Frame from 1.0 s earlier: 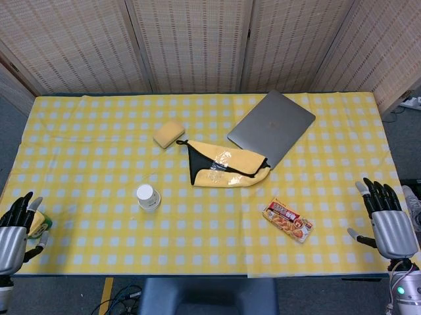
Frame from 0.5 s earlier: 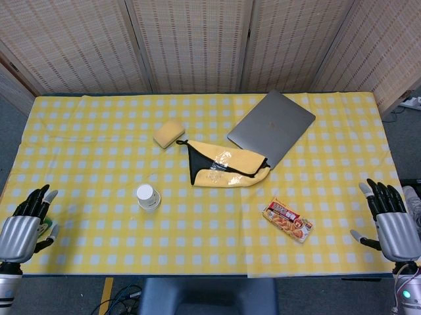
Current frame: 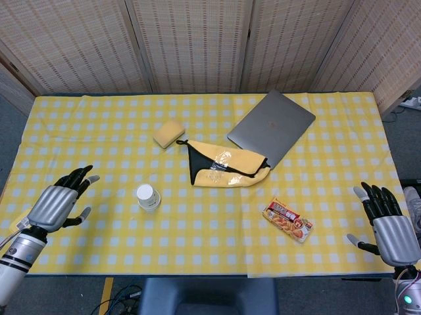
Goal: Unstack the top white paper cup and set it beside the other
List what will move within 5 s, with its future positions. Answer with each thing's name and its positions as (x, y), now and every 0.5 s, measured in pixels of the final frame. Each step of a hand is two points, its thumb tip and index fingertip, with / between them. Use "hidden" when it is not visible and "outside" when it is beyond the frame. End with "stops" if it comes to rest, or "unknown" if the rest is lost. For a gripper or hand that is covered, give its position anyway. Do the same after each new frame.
white paper cup: (148, 197) (148, 197) (148, 197) (148, 197) (148, 197) (148, 197) (149, 196) (148, 194) (139, 187) (117, 187) (109, 192)
left robot hand: (89, 209)/(97, 177) (116, 201)/(128, 173) (127, 208)/(140, 176) (137, 206)/(149, 177) (138, 203)/(150, 179) (140, 202)/(151, 181) (141, 201)/(151, 181) (140, 200)/(150, 179) (130, 196)/(139, 173) (108, 196)/(115, 172) (100, 199)/(105, 176)
right robot hand: (349, 236)/(355, 188) (350, 236)/(357, 188) (351, 236)/(357, 188) (353, 237)/(361, 188) (353, 236)/(362, 188) (354, 235)/(362, 187) (354, 235)/(363, 187) (356, 236)/(365, 188) (357, 239)/(366, 191) (356, 238)/(365, 190) (354, 237)/(362, 189)

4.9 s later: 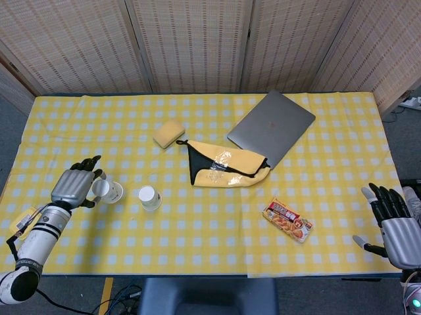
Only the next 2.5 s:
white paper cup: (108, 191) (112, 196) (114, 199) stops
left robot hand: (99, 198)/(105, 175) (102, 203)/(107, 180) (105, 205)/(110, 177) (102, 206)/(107, 170) (76, 227)/(76, 186) (51, 249)/(44, 211)

